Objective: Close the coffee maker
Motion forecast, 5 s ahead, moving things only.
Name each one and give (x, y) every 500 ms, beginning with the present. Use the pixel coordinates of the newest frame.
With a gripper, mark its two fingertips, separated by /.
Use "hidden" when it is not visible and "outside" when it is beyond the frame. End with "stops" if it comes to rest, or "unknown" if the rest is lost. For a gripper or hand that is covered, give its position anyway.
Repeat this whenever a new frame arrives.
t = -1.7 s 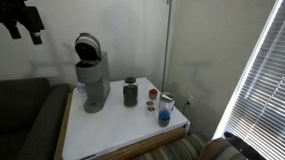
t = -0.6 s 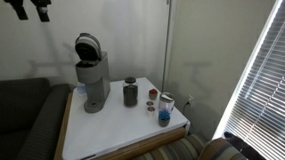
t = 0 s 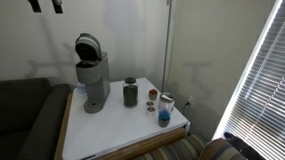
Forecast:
gripper: (59, 12)/(38, 11) (81, 22)/(63, 19) (92, 22)/(75, 20) (95, 24)/(81, 23) (92, 32)/(88, 32) (84, 35)/(84, 35) (82, 37)/(82, 37) (79, 40)/(79, 40) (69, 45)/(68, 45) (74, 42)/(74, 42) (82, 41)/(82, 41)

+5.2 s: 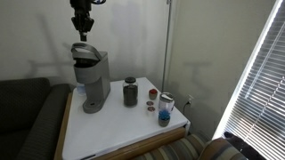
gray coffee maker lid: (86, 53) (85, 55) (85, 55) (85, 55) (85, 55) (85, 55) (86, 58) (86, 59) (86, 60) (85, 61) (84, 61)
gripper: (84, 42)/(84, 42) (80, 46)/(80, 46) (71, 53)/(71, 53) (70, 46)/(70, 46) (75, 38)/(75, 38) (77, 43)/(77, 43) (73, 50)/(73, 50) (74, 53)/(74, 53) (75, 53)/(75, 53) (75, 54)/(75, 54) (72, 55)/(72, 55)

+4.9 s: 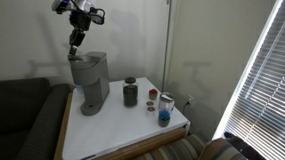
gripper: (72, 55)/(72, 55) (72, 55)/(72, 55) (72, 52)/(72, 52) (70, 55)/(70, 54) (58, 47)/(58, 47) (58, 46)/(58, 46) (72, 53)/(72, 53) (76, 55)/(76, 55) (76, 55)/(76, 55) (75, 52)/(75, 52) (73, 54)/(73, 54)

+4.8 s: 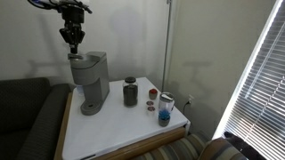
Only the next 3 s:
gripper: (74, 54)/(74, 54) (73, 55)/(73, 55) (71, 64)/(71, 64) (70, 63)/(70, 63) (69, 59)/(69, 59) (58, 47)/(58, 47) (50, 40)/(49, 42)

